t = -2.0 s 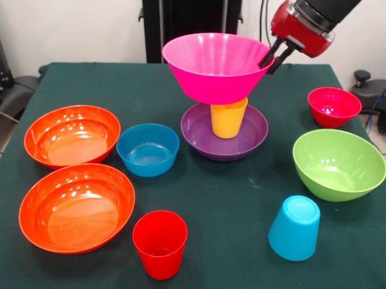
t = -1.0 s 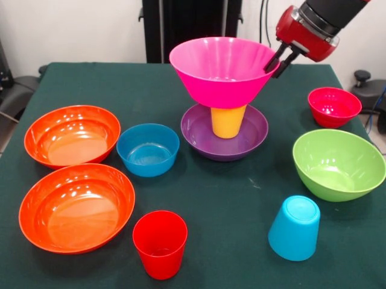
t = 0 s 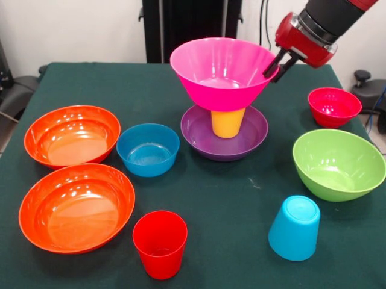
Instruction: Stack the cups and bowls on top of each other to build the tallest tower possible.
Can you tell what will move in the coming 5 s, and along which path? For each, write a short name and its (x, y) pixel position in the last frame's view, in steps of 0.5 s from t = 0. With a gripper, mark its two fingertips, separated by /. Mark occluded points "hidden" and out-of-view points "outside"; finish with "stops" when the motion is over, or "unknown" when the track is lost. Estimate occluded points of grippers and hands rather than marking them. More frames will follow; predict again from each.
large pink bowl: (225, 72) (224, 72) (223, 72) (220, 72) (221, 70) (238, 73) (245, 74) (244, 75) (218, 74) (200, 79) (200, 81)
yellow cup: (228, 113) (228, 113) (228, 113) (227, 113) (226, 111) (225, 109) (224, 108) (220, 109) (211, 115) (205, 119) (205, 119)
gripper: (270, 81)/(270, 81) (269, 81)/(269, 81) (268, 81)/(268, 81) (272, 84)/(265, 79) (278, 88)/(261, 76) (279, 88)/(262, 76) (279, 88)/(262, 76) (273, 89)/(255, 77) (257, 92)/(247, 85) (248, 95)/(248, 95) (248, 97)/(248, 97)

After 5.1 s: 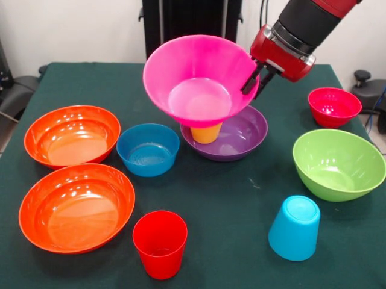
large pink bowl: (201, 81) (205, 78) (207, 80) (215, 74) (217, 70) (216, 70) (214, 71) (209, 72) (206, 72) stops
gripper: (248, 97)/(248, 97) (248, 97)/(248, 97) (253, 94)/(253, 94) (260, 82)/(260, 82) (261, 77)/(261, 77) (259, 79)/(259, 79) (256, 82)/(256, 82) (250, 85)/(250, 85) stops

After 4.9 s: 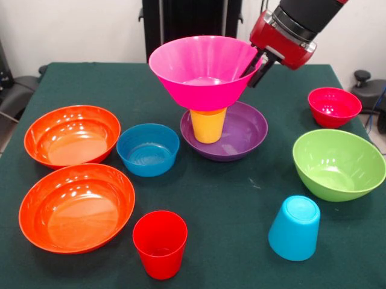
gripper: (247, 85)/(247, 85) (246, 86)/(246, 86) (241, 91)/(241, 91) (240, 91)/(240, 91) (240, 91)/(240, 91) (245, 90)/(245, 90) (248, 90)/(248, 90) (248, 90)/(248, 90) (248, 90)/(248, 90) (248, 90)/(248, 90) (255, 96)/(239, 85)

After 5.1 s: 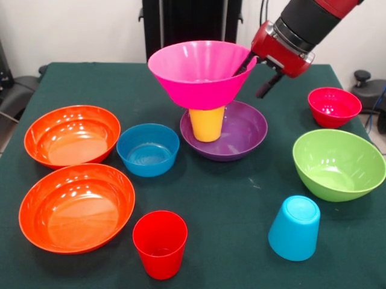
large pink bowl: (202, 73) (230, 74) (234, 76) (232, 76) (218, 76) (185, 70) (177, 74) (180, 74) (184, 75) (191, 77) (194, 77)
yellow cup: (207, 117) (212, 112) (210, 113) (209, 113) (202, 116) (197, 123) (198, 123) stops
gripper: (255, 97)/(238, 85) (254, 99)/(236, 86) (253, 99)/(236, 87) (249, 99)/(232, 87) (233, 102)/(218, 91) (215, 100)/(215, 100) (215, 102)/(215, 102) (217, 102)/(217, 102) (222, 102)/(222, 102) (230, 101)/(230, 101) (232, 101)/(232, 101)

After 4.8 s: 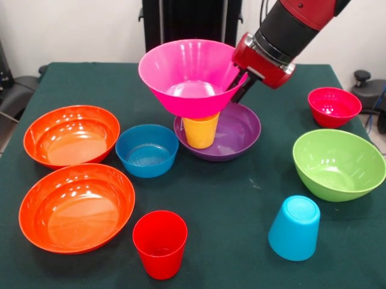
large pink bowl: (194, 77) (195, 77) (196, 75) (198, 68) (200, 64) (201, 61) (197, 61) (194, 62) (193, 65) (192, 71) (190, 74)
gripper: (230, 101)/(230, 101) (232, 100)/(232, 100) (232, 98)/(232, 98) (233, 93)/(233, 93) (238, 86)/(238, 86) (239, 85)/(239, 85) (235, 86)/(235, 86) (230, 86)/(230, 86) (229, 88)/(229, 88) (230, 94)/(230, 94) (227, 98)/(227, 98)

